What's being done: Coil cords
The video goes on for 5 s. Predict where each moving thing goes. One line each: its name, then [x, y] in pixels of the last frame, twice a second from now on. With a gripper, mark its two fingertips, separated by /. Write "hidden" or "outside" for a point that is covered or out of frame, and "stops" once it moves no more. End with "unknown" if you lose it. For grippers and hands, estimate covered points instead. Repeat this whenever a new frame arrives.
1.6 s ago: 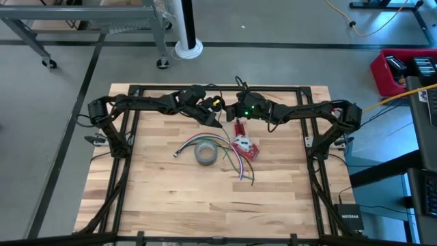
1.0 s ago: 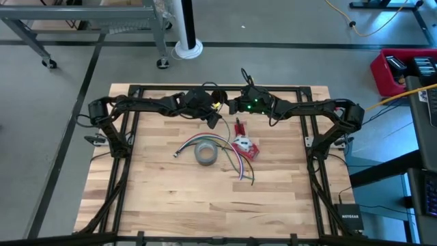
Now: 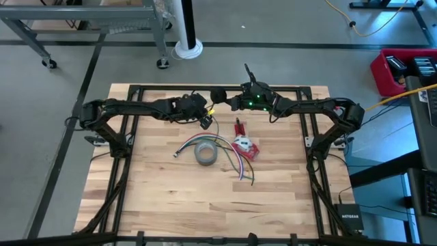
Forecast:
thin green wire: [217, 127] [221, 127] [224, 128] [225, 128] [224, 124] [227, 116] [227, 114] [226, 114] [224, 114] stops
robot's left gripper: [206, 111]/[206, 111] [195, 110]/[195, 110] [189, 114]/[189, 114] [199, 122]/[200, 123] [207, 126]/[209, 129] [218, 126]/[219, 129] [219, 118]/[222, 121] [218, 113]/[221, 117] [221, 110]/[223, 114] stops
robot's right gripper: [225, 99]/[225, 99] [223, 103]/[223, 103] [223, 104]/[223, 104] [222, 104]/[222, 104] [221, 101]/[221, 101] [220, 95]/[220, 95] [220, 95]/[220, 95] [219, 92]/[219, 92] [218, 94]/[218, 94] [218, 94]/[218, 94] [217, 97]/[217, 97]

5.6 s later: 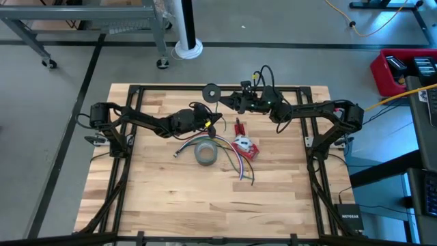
black wire spool: [211, 93] [213, 100] [214, 108] [215, 112] [218, 114] [225, 111] [221, 108] [218, 105] [215, 100] stops
thin green wire: [220, 114] [212, 114] [204, 115] [202, 116] [205, 117] [214, 116] [219, 120] [225, 123] [224, 122] stops
robot's left gripper: [222, 115]/[222, 115] [207, 118]/[207, 118] [195, 114]/[195, 114] [196, 111]/[196, 111] [203, 108]/[203, 108] [212, 108]/[212, 108] [219, 111]/[219, 111] [223, 114]/[223, 114] [223, 115]/[224, 115] [222, 114]/[222, 114] [223, 118]/[224, 119]
robot's right gripper: [216, 97]/[216, 97] [218, 102]/[218, 102] [221, 111]/[221, 111] [224, 115]/[224, 115] [224, 118]/[224, 118] [233, 113]/[233, 113] [229, 111]/[229, 111] [224, 108]/[224, 108] [221, 104]/[221, 104] stops

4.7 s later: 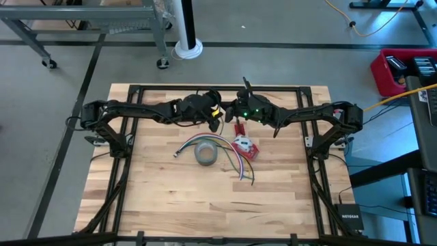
black wire spool: [213, 98] [213, 98] [213, 98] [213, 99] [212, 99] [211, 100] [211, 101] [212, 105] [217, 113] [219, 120] [218, 122]
thin green wire: [222, 121] [221, 121] [221, 122] [220, 121] [218, 121] [217, 121] [215, 121] [212, 121] [209, 121] [207, 119] [208, 113]
robot's left gripper: [222, 114]/[223, 115] [222, 119]/[223, 120] [222, 117]/[223, 118] [220, 118]/[222, 122] [216, 124]/[218, 128] [209, 128]/[211, 131] [208, 128]/[208, 129] [198, 126]/[198, 126] [192, 117]/[192, 117] [200, 119]/[200, 119] [204, 109]/[204, 109]
robot's right gripper: [218, 104]/[218, 104] [218, 104]/[218, 104] [218, 104]/[218, 104] [217, 104]/[217, 104] [218, 104]/[218, 104] [217, 105]/[217, 105] [217, 106]/[217, 106] [219, 111]/[219, 111] [224, 122]/[224, 122] [228, 123]/[228, 123] [225, 127]/[225, 127]

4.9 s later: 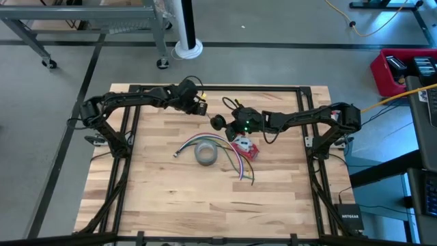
black wire spool: [218, 122] [221, 120] [223, 117] [223, 115] [222, 114] [220, 113] [219, 113] [218, 112] [216, 114] [213, 115] [209, 115]
thin green wire: [207, 113] [211, 110] [214, 106] [218, 108] [222, 115] [222, 118] [222, 120] [221, 122] [218, 124] [216, 124] [212, 124]
robot's left gripper: [202, 111]/[202, 111] [209, 112]/[209, 112] [214, 111]/[214, 111] [220, 112]/[220, 112] [229, 121]/[229, 121] [227, 119]/[227, 119] [227, 121]/[227, 121] [224, 121]/[224, 121] [221, 123]/[221, 123] [218, 124]/[218, 124] [215, 123]/[215, 123]
robot's right gripper: [225, 127]/[225, 127] [228, 125]/[228, 125] [231, 121]/[231, 121] [229, 119]/[229, 119] [228, 113]/[228, 113] [225, 113]/[225, 113] [225, 115]/[225, 115] [224, 118]/[224, 118] [220, 120]/[220, 120] [219, 120]/[219, 120] [215, 119]/[215, 119]

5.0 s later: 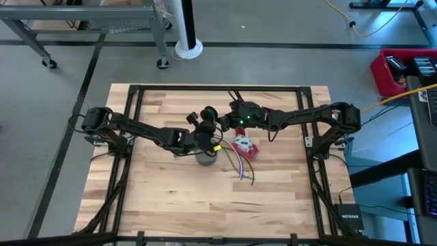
black wire spool: [209, 115] [211, 114] [213, 113] [220, 122] [227, 130] [230, 134] [229, 133] [228, 133] [228, 133] [227, 132] [222, 129]
thin green wire: [212, 124] [212, 123] [211, 122] [213, 121] [216, 120] [216, 120] [215, 120] [214, 121] [214, 121] [211, 118] [207, 114]
robot's left gripper: [215, 123]/[215, 123] [215, 122]/[215, 122] [214, 120]/[214, 120] [212, 121]/[212, 121] [212, 121]/[212, 121] [207, 122]/[207, 122] [207, 122]/[207, 122] [207, 122]/[207, 122] [207, 122]/[207, 122] [206, 120]/[206, 120] [196, 115]/[196, 115]

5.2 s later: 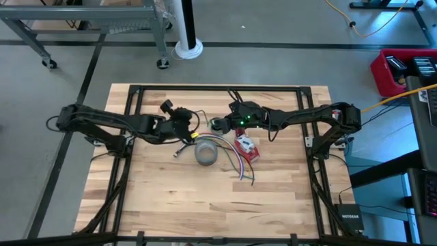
black wire spool: [216, 125] [209, 103] stops
thin green wire: [202, 112] [212, 124] [212, 124] [211, 125] [202, 126] [192, 127] [193, 127] [197, 127] [200, 126] stops
robot's left gripper: [191, 112]/[191, 112] [187, 120]/[187, 120] [186, 120]/[186, 120] [185, 120]/[186, 121] [178, 112]/[179, 113] [163, 113]/[164, 114] [165, 124]/[166, 125] [172, 126]/[173, 126] [184, 133]/[184, 133] [187, 139]/[187, 140] [187, 140]/[188, 141]
robot's right gripper: [214, 122]/[215, 122] [215, 128]/[215, 127] [215, 118]/[215, 117] [213, 118]/[216, 116] [219, 118]/[222, 118] [245, 114]/[248, 114] [250, 134]/[253, 133] [239, 124]/[241, 123] [222, 116]/[225, 115] [209, 106]/[213, 105] [210, 99]/[215, 98]

